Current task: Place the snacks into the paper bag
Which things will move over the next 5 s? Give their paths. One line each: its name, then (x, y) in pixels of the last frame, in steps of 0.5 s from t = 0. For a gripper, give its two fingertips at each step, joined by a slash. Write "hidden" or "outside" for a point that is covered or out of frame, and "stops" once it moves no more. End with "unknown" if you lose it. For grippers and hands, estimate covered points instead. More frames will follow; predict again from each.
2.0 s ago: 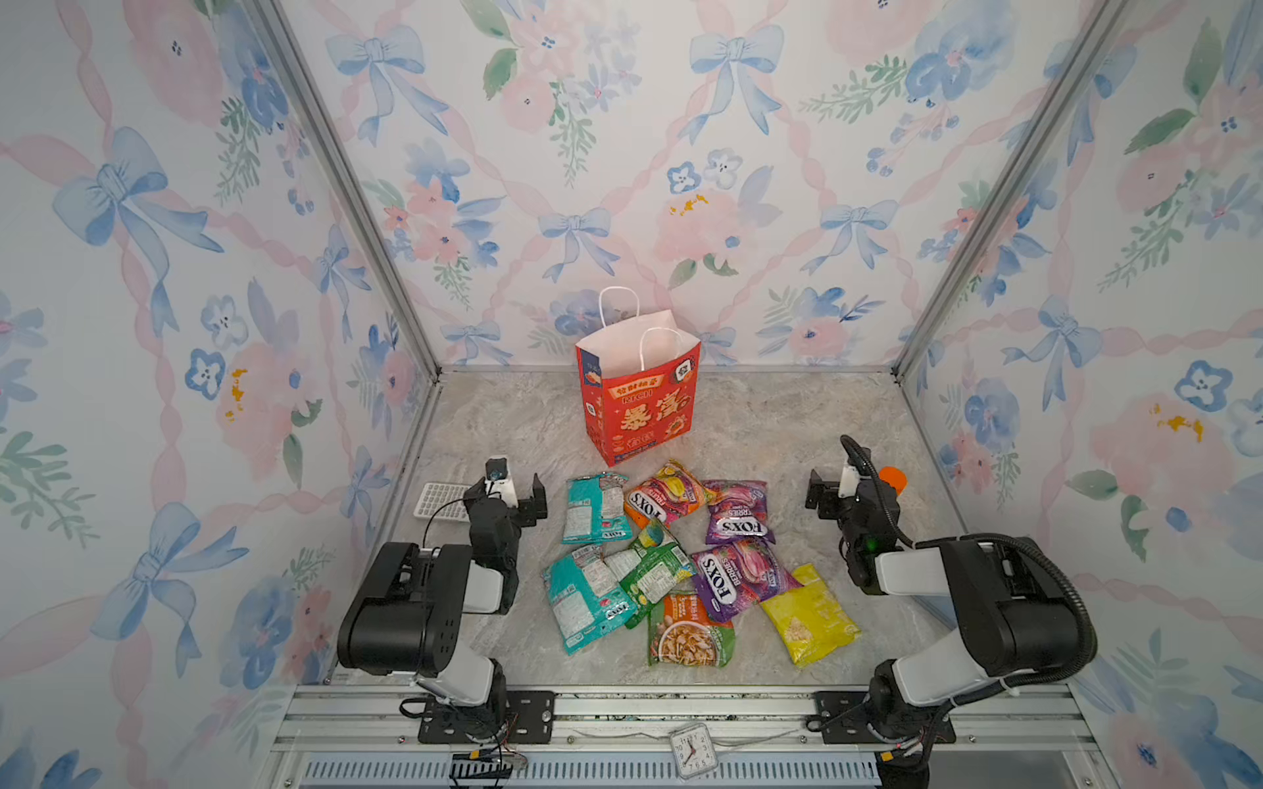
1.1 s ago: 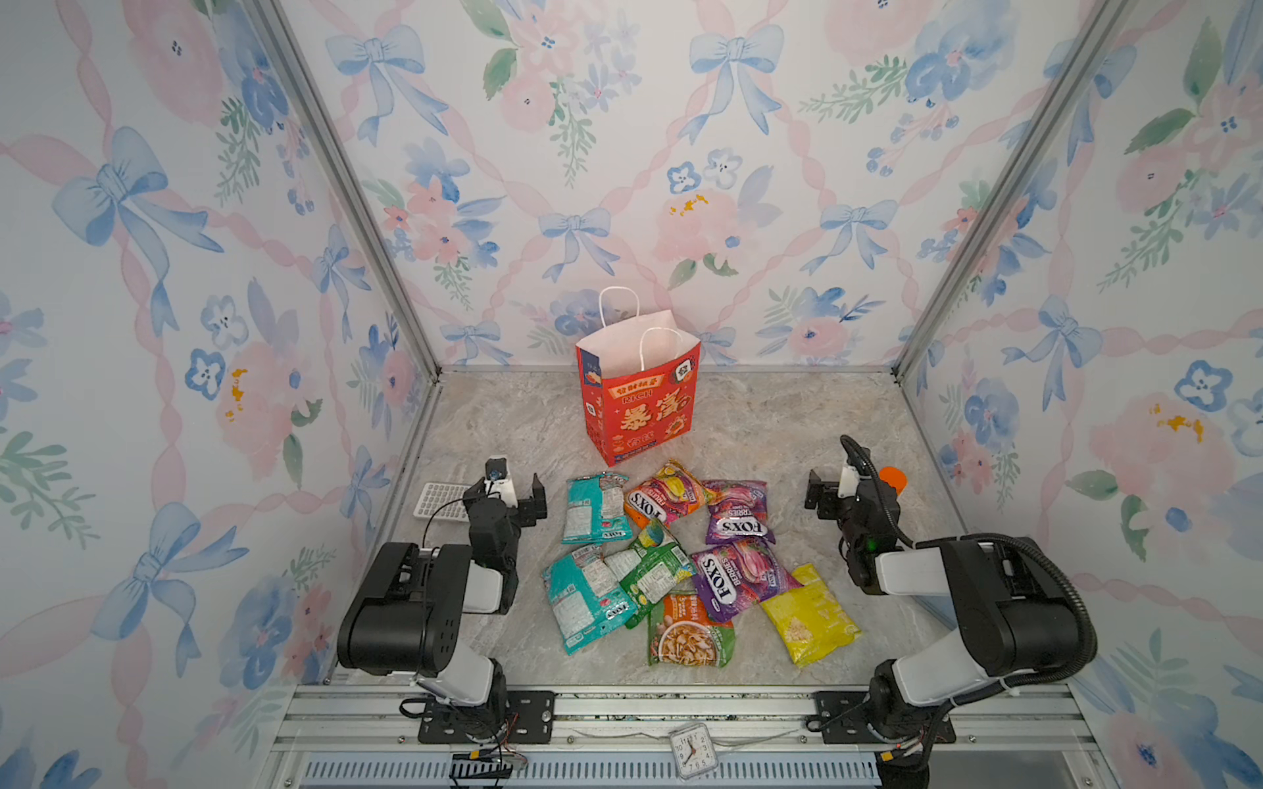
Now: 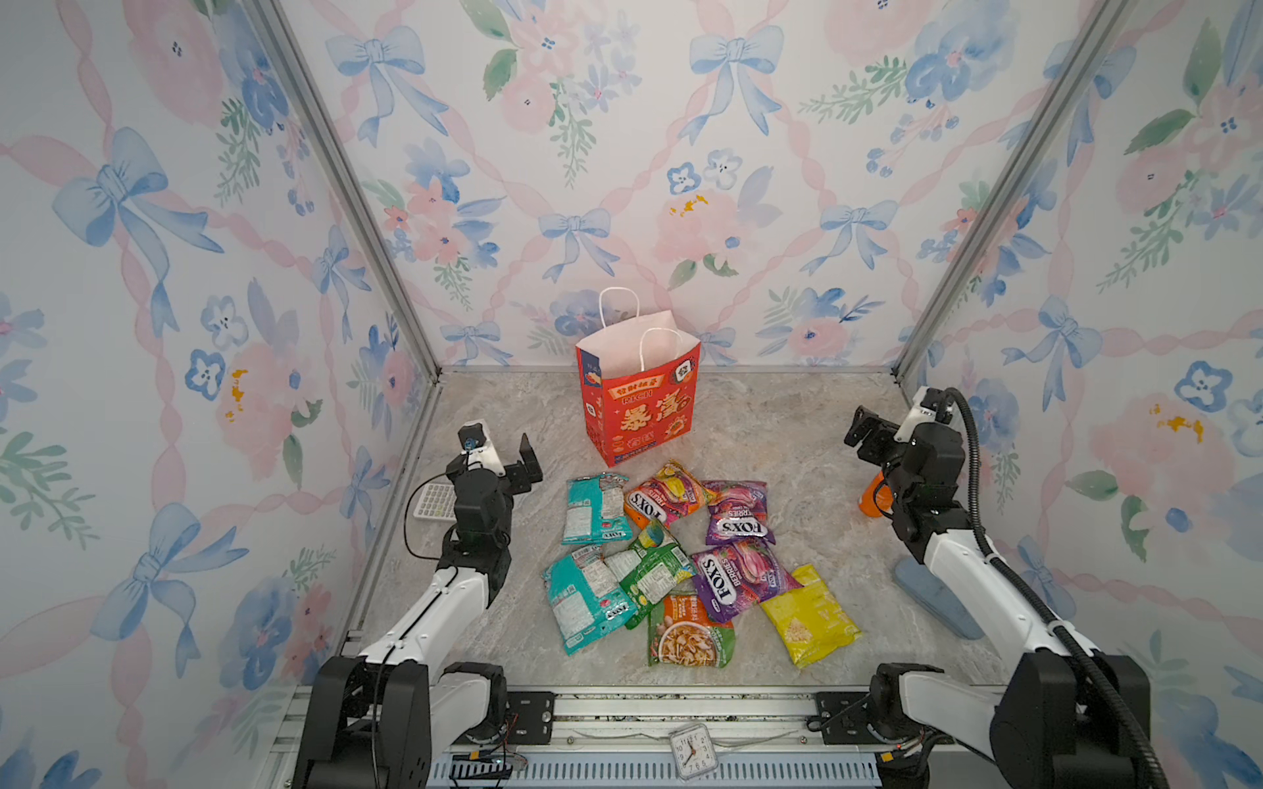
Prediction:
red paper bag: (637, 387) (637, 387) (637, 387) (637, 387) (637, 387) (637, 387) (637, 387) (637, 387) (620, 376) (589, 395) (547, 427)
robot's left gripper: (473, 444)/(523, 433) (507, 364)/(547, 361) (551, 341)/(575, 341) (563, 333)/(581, 332) (578, 327)/(593, 327) (583, 326)/(597, 327) (585, 329)/(594, 330) (590, 332)/(590, 332) (573, 321)/(573, 321) (532, 340)/(532, 340) (476, 382)/(476, 382)
robot's right gripper: (857, 410)/(905, 428) (818, 427)/(866, 442) (787, 434)/(836, 441) (779, 444)/(827, 449) (773, 451)/(820, 455) (773, 448)/(820, 450) (770, 448)/(817, 451) (769, 450)/(816, 453) (768, 451)/(814, 454) (757, 453)/(802, 456) (735, 451)/(779, 452)

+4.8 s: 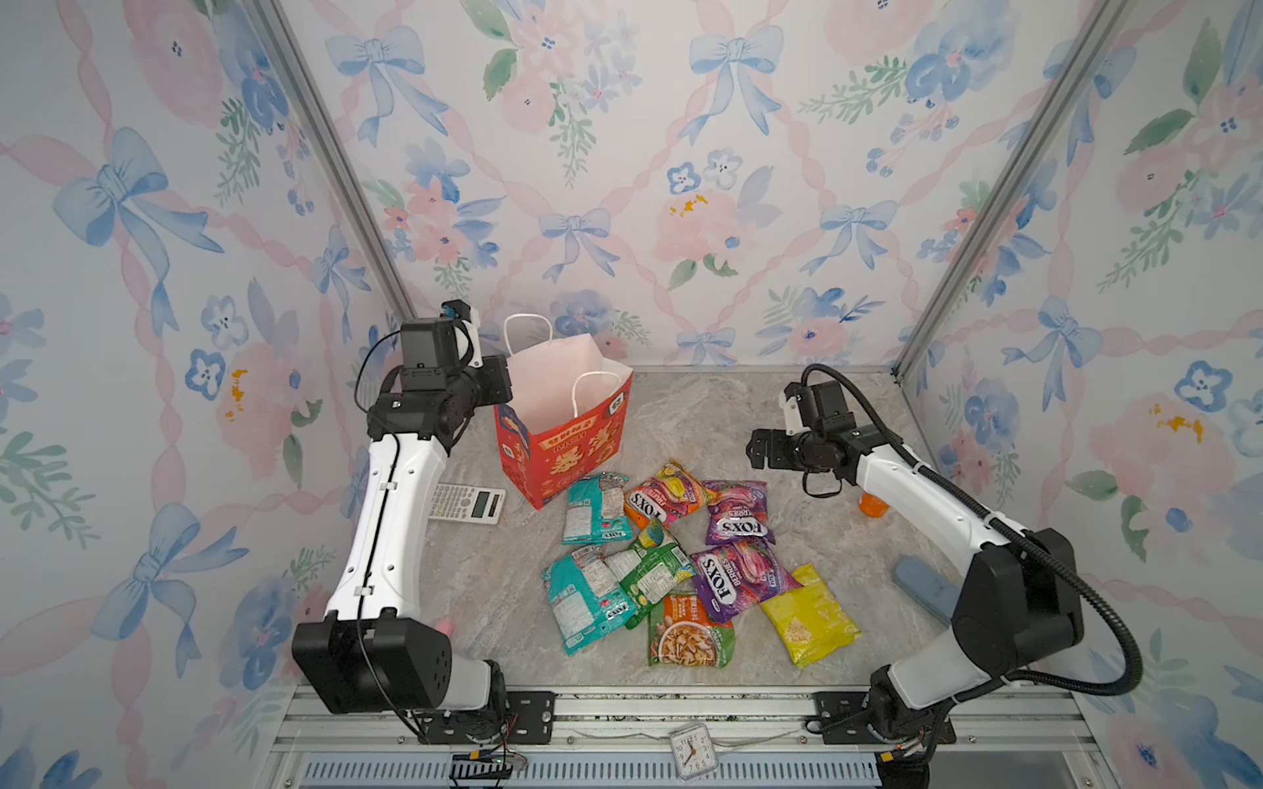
red paper bag: (562, 416) (523, 444) (519, 452) (523, 454) (527, 452) (530, 449) (532, 447) (536, 443) (551, 437) (569, 436) (585, 438)
small teal snack packet: (596, 507) (596, 507) (596, 507) (596, 507) (596, 507) (596, 507) (597, 507) (619, 490) (656, 459) (680, 401) (690, 331)
robot's left gripper: (499, 368)/(499, 368) (461, 406)/(461, 406) (462, 425)/(473, 420) (457, 422)/(482, 412) (486, 420)/(487, 420) (492, 420)/(492, 420) (496, 419)/(496, 419) (499, 419)/(499, 419) (507, 407)/(507, 407) (538, 404)/(538, 404) (554, 403)/(554, 403)
robot's right gripper: (747, 451)/(791, 453) (721, 451)/(765, 450) (707, 440)/(751, 439) (684, 444)/(722, 445) (632, 489)/(655, 491) (614, 491)/(634, 495) (615, 499)/(621, 501) (618, 484)/(619, 484) (653, 442)/(654, 442) (693, 394)/(694, 395) (702, 315)/(703, 316)

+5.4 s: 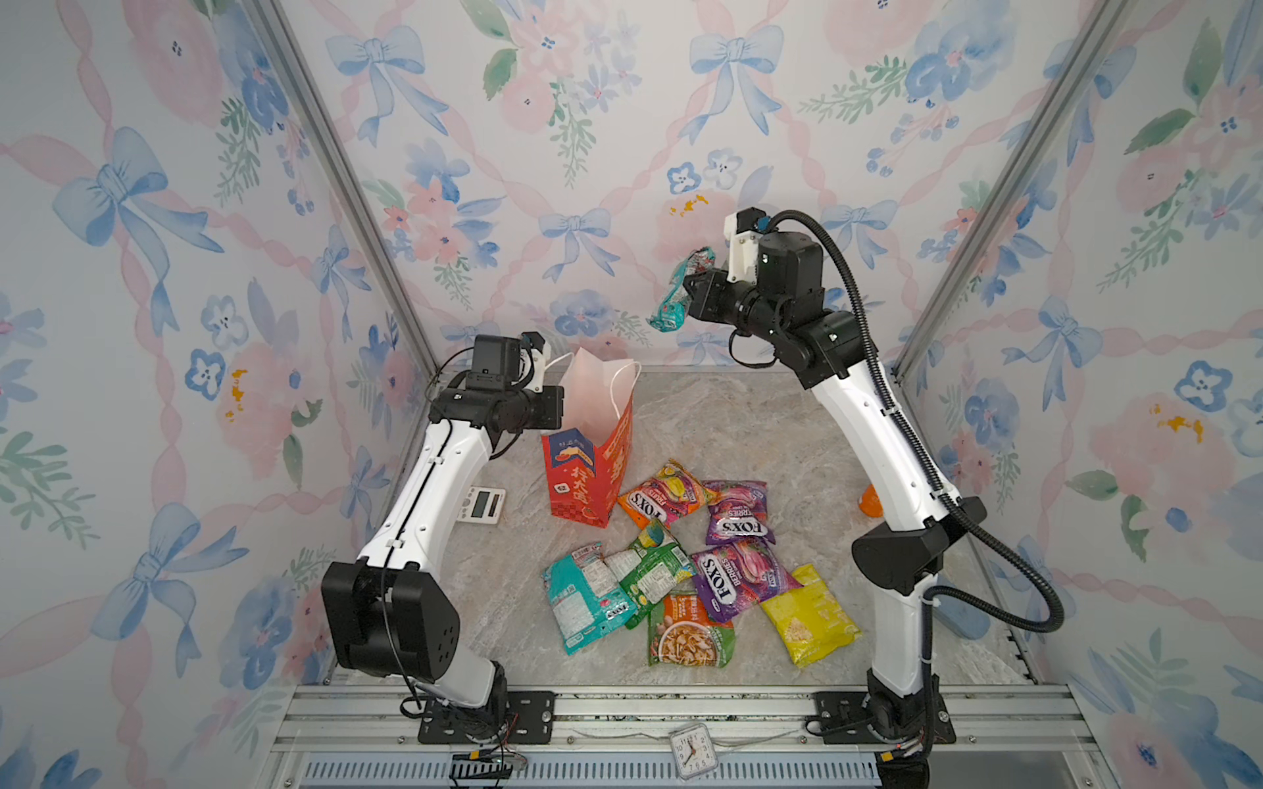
small teal snack packet: (681, 290) (616, 323) (614, 374) (609, 389) (603, 396) (598, 400) (598, 400) hidden hidden hidden hidden
robot's right gripper: (684, 279)/(685, 279) (620, 312)/(622, 312) (610, 370)/(612, 369) (610, 382)/(611, 381) (600, 393)/(601, 393) (590, 394)/(592, 394) (586, 395)/(597, 394) (578, 389)/(604, 386) (592, 401)/(631, 388) (625, 482)/(654, 468) (602, 548)/(624, 536)

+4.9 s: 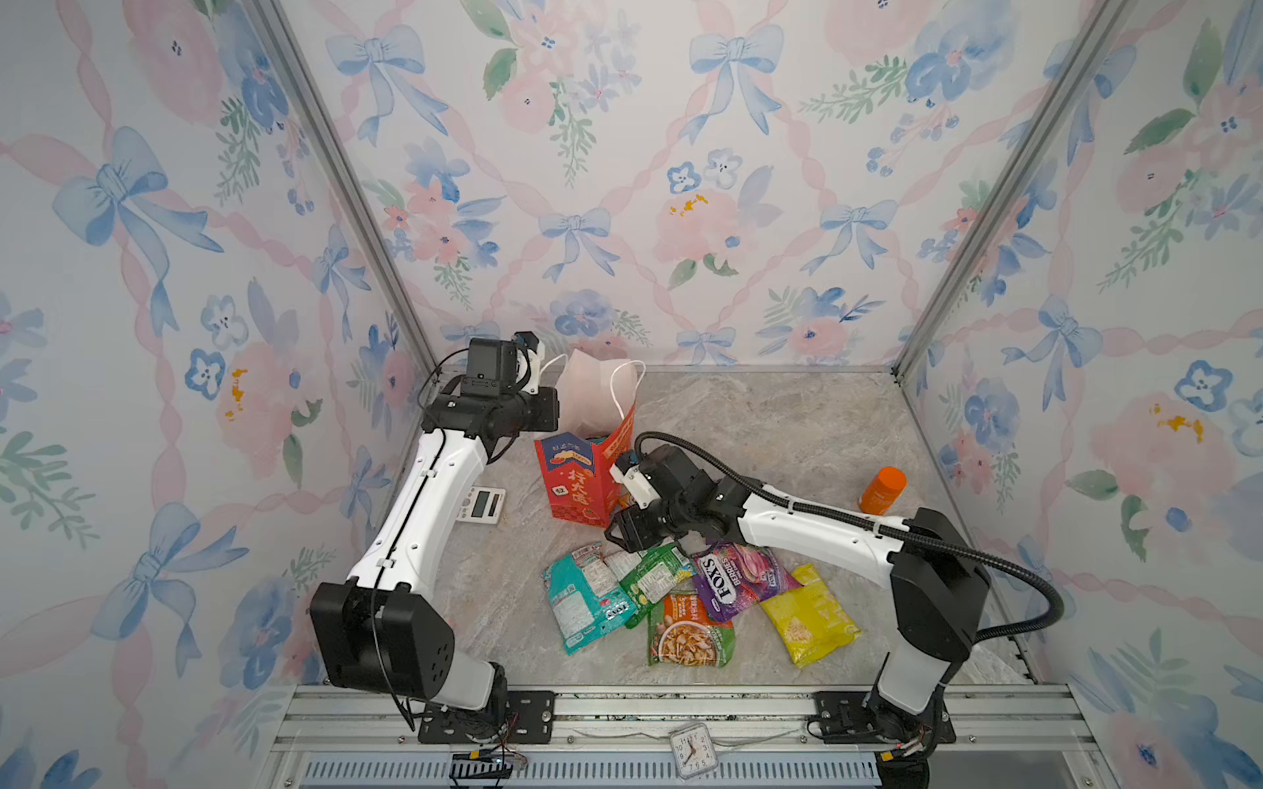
large teal snack packet: (590, 596) (590, 596) (590, 596) (593, 590) (599, 577) (634, 564) (687, 497) (710, 426) (694, 383) (637, 383) (602, 375)
robot's right gripper: (605, 537)/(628, 524) (597, 563)/(617, 553) (591, 575)/(606, 567) (596, 576)/(597, 575) (598, 559)/(599, 559) (633, 543)/(634, 542) (695, 481)/(696, 481) (719, 410)/(720, 410) (702, 368)/(703, 368) (649, 376)/(650, 375) (609, 365)/(610, 365)

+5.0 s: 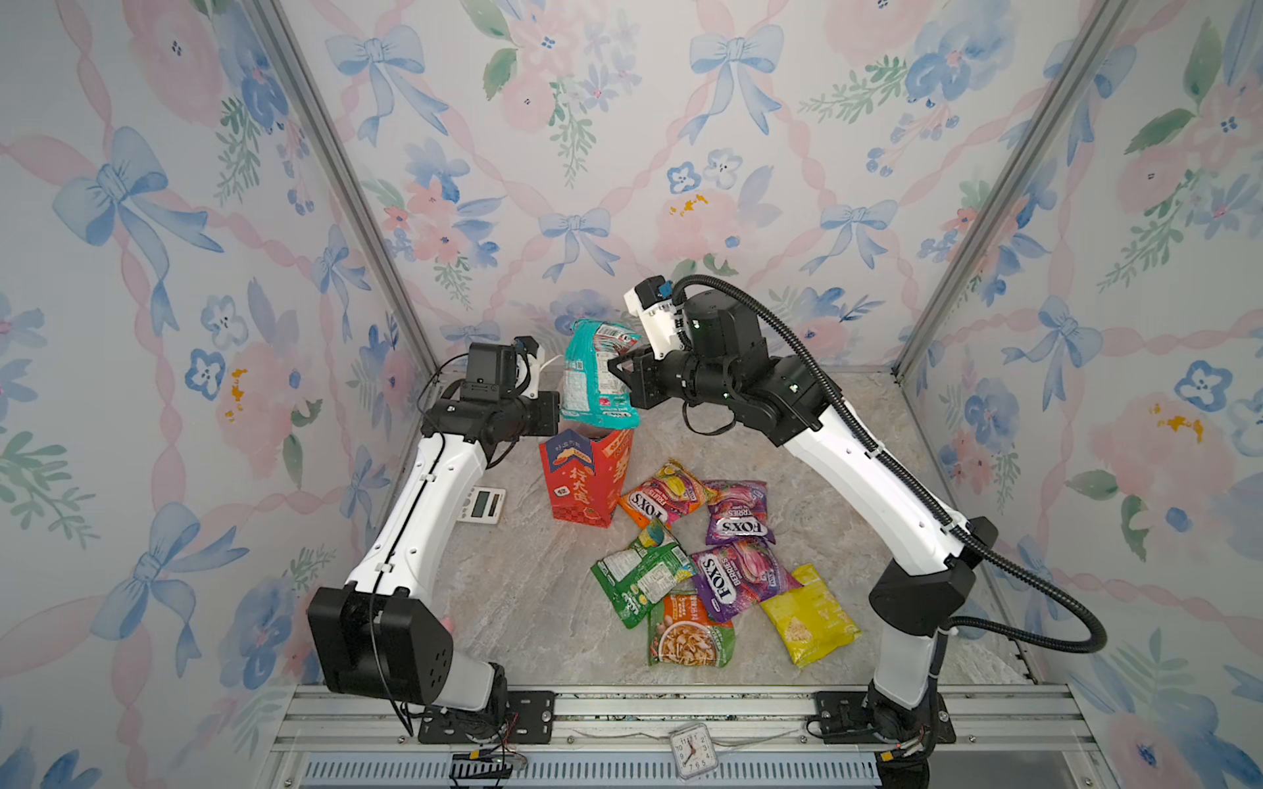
large teal snack packet: (602, 375) (600, 371) (614, 387) (608, 393) (595, 394) (592, 404) (599, 412) (595, 420) (590, 458) stops
robot's right gripper: (609, 365)/(610, 365) (607, 359)/(608, 359) (619, 375)/(620, 375) (609, 384)/(610, 384) (587, 383)/(588, 383) (595, 405)/(597, 404) (598, 400)/(599, 399) (600, 393)/(602, 393) (584, 390)/(612, 386) (590, 388)/(629, 377) (643, 422)/(687, 410)

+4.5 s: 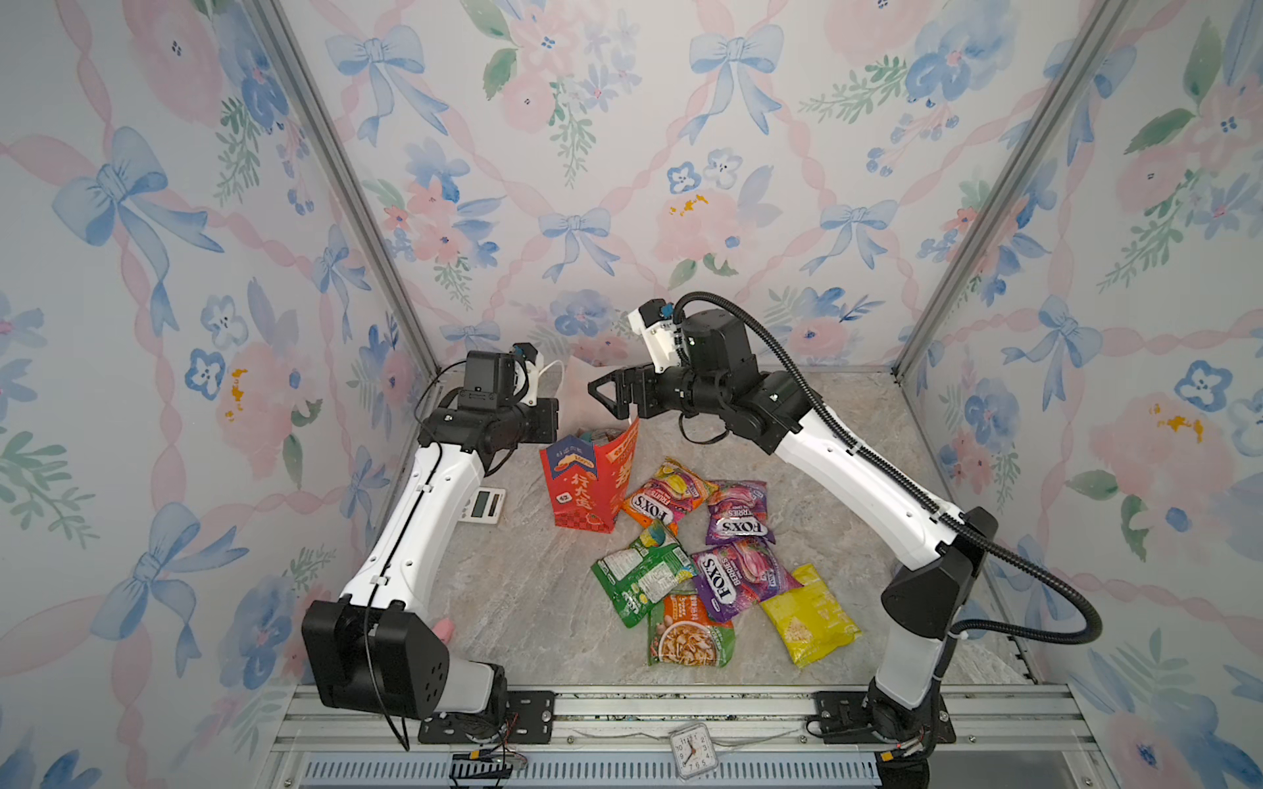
green snack packet: (643, 574) (643, 574) (643, 574) (643, 574) (643, 574) (637, 576) (628, 576) (632, 560) (645, 531) (659, 497) (667, 436)
robot's right gripper: (590, 388)/(629, 377) (643, 422)/(687, 410) (669, 480)/(702, 476) (664, 531)/(690, 528) (665, 553)/(691, 547) (660, 564)/(682, 559) (665, 558)/(666, 558) (660, 536)/(661, 536) (654, 514)/(655, 514) (682, 477)/(683, 477) (701, 401)/(702, 401)

